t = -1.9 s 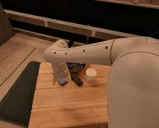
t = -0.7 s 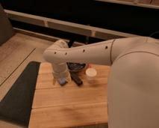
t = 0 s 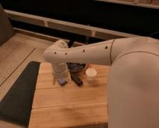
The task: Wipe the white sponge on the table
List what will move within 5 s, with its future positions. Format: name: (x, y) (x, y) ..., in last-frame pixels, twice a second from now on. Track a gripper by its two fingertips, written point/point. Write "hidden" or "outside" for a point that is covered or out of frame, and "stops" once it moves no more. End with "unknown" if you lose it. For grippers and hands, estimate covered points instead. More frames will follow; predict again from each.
robot's right gripper: (55, 84)/(70, 83) (55, 83)/(70, 81) (55, 72)/(68, 66) (57, 72)/(71, 67) (60, 76)/(72, 71) (56, 76)/(68, 72) (56, 77)/(67, 72) (53, 80)/(63, 74) (52, 83)/(62, 77) (55, 83)/(60, 80) (57, 81)/(59, 80)

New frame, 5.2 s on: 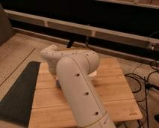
robot's right gripper: (57, 81)/(59, 80) (59, 82)/(61, 81) (64, 77)/(66, 76) (59, 76)/(60, 75) (52, 79)/(53, 78) (54, 82)/(56, 81) (62, 80)/(64, 79) (59, 78)/(61, 77) (52, 81)/(54, 80) (53, 83)/(57, 80) (54, 80)/(65, 73)

